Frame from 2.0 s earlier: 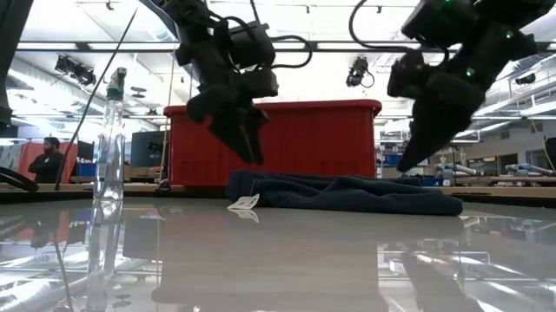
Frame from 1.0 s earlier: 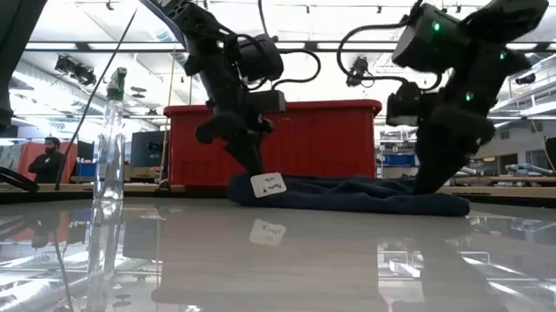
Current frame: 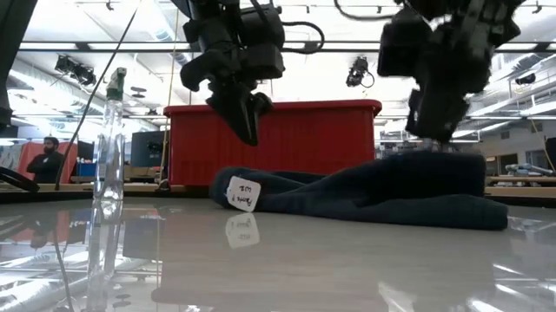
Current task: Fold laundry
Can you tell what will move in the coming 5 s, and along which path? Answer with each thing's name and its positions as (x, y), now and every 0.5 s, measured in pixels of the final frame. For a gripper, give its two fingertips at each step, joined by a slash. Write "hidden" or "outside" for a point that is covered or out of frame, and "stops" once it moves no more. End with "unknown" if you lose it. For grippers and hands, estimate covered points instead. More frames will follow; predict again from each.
dark navy towel: (365, 192) (362, 197) (374, 202) (379, 203) (379, 203) (361, 211) (365, 209) (367, 206) (354, 206) (333, 183) (322, 166)
robot's left gripper: (254, 146)/(247, 143) (316, 113)/(315, 101) (279, 201)/(278, 190) (316, 116)/(325, 97) (369, 187)/(381, 173) (305, 164)/(313, 139) (242, 148)/(260, 122) (233, 211)/(267, 179) (266, 209)/(284, 191) (288, 164)/(288, 163) (279, 57)/(279, 57)
robot's right gripper: (414, 124)/(412, 133) (410, 171)/(416, 180) (495, 174)/(497, 190) (399, 159)/(403, 169) (435, 179)/(439, 187) (467, 205)/(469, 217) (386, 132)/(393, 153) (348, 168)/(364, 198) (306, 190)/(323, 213) (310, 162)/(310, 163) (314, 79)/(314, 80)

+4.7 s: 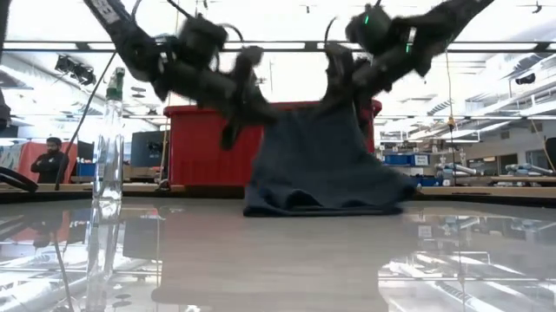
dark navy towel: (321, 167) (322, 165) (320, 165) (306, 175) (293, 183) (285, 185) (285, 187) (275, 192) (216, 192) (163, 192) (129, 191)
robot's left gripper: (287, 115)/(287, 115) (277, 96)/(277, 96) (276, 124)/(276, 123) (276, 172)/(276, 171) (265, 152)/(272, 140) (260, 124)/(270, 101) (290, 145)/(298, 135) (274, 204)/(274, 203) (220, 215)/(221, 214) (139, 219)/(139, 219) (111, 206)/(111, 205)
robot's right gripper: (308, 116)/(308, 116) (317, 118)/(317, 118) (340, 147)/(341, 148) (353, 194)/(361, 202) (368, 152)/(382, 167) (405, 153)/(419, 167) (437, 154)/(451, 170) (417, 144)/(441, 162) (421, 148)/(452, 163) (424, 154)/(456, 168) (431, 157)/(463, 171)

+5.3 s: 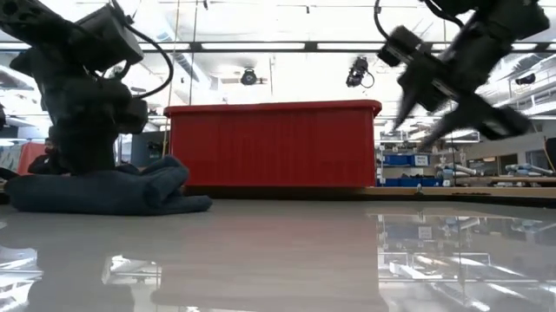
dark navy towel: (109, 191) (111, 191) (117, 191) (87, 191) (63, 190) stops
robot's left gripper: (110, 198)/(113, 193) (131, 187)/(141, 178) (180, 157)/(190, 143) (108, 209)/(122, 203) (105, 160)/(122, 147) (196, 76)/(206, 66) (220, 79)/(227, 73) (253, 119)/(256, 117) (268, 126)/(269, 125) (265, 125)/(266, 126) (266, 116)/(269, 117)
robot's right gripper: (387, 132)/(410, 150) (354, 127)/(370, 143) (350, 126)/(363, 142) (328, 90)/(338, 105) (322, 46)/(329, 58) (315, 77)/(322, 85) (317, 90)/(325, 96) (326, 102)/(335, 108) stops

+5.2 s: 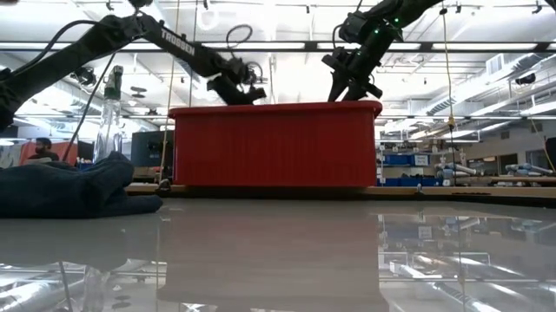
bright blue cloth: hidden hidden hidden hidden (268, 76) (287, 66) (332, 140) (361, 183) (366, 184) (344, 155) (323, 126)
robot's left gripper: (263, 133)/(265, 135) (263, 152)/(265, 151) (272, 148)/(273, 149) (275, 142)/(275, 142) (273, 36)/(273, 36) (294, 8)/(294, 8) (325, 82)/(328, 77) (302, 87)/(314, 70) (288, 179)/(301, 165) (293, 199)/(301, 187) (313, 117)/(313, 117)
robot's right gripper: (328, 103)/(337, 109) (329, 104)/(338, 109) (329, 104)/(339, 110) (332, 105)/(341, 110) (332, 106)/(341, 110) (346, 81)/(354, 87) (373, 90)/(380, 99) (376, 116)/(383, 131) (395, 192)/(397, 193) (402, 173)/(408, 179) (381, 113)/(388, 123)

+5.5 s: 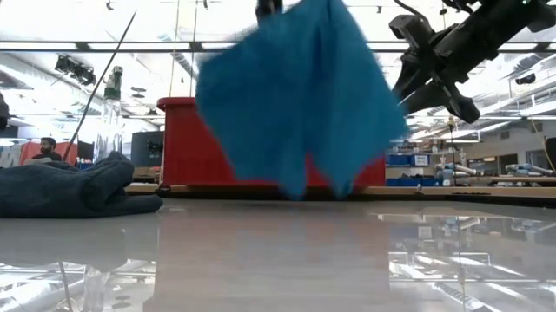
bright blue cloth: (301, 97) (323, 125) (345, 152) (355, 157) (356, 147) (381, 124) (380, 120) (372, 118) (376, 107) (390, 95) (373, 103)
robot's left gripper: outside (357, 82)/(358, 81) (350, 90)/(350, 90) (355, 79)/(355, 79) (313, 64)/(322, 44) (306, 115)/(322, 104) (327, 129)/(341, 124) (305, 110)/(306, 110) (295, 86)/(298, 81) (299, 75)/(310, 69) (306, 94)/(311, 90)
robot's right gripper: (382, 111)/(388, 118) (387, 107)/(392, 117) (370, 79)/(375, 94) (360, 89)/(361, 100) (364, 72)/(365, 74) (377, 37)/(377, 39) (378, 24)/(378, 26) (383, 35)/(383, 37) (380, 13)/(380, 15) (378, 19)/(378, 21) (376, 10)/(376, 12)

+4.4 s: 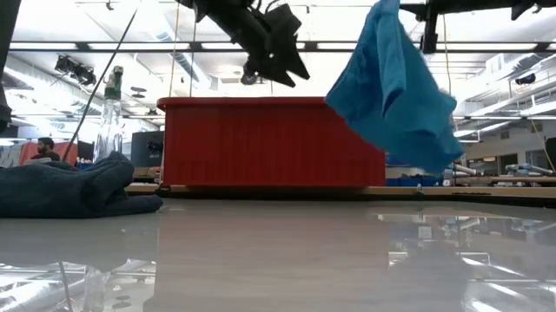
bright blue cloth: (394, 92) (371, 106) (380, 90) (365, 89) (350, 87) (340, 108) (332, 144) (324, 180) (331, 201) (359, 210) (387, 214)
robot's left gripper: (297, 83)/(310, 76) (302, 92)/(306, 91) (308, 115)/(324, 107) (334, 86)/(344, 77) (321, 47)/(321, 46) outside (282, 163)/(284, 162) (247, 180)/(249, 178) (245, 164)/(244, 157) (223, 142)/(217, 127) (220, 134)/(183, 134)
robot's right gripper: (379, 6)/(379, 8) (376, 14)/(376, 16) outside outside (386, 48)/(386, 50) outside (396, 162)/(404, 169) (357, 113)/(365, 128) (287, 161)/(299, 172) (403, 198)/(412, 205) (444, 80)/(448, 95)

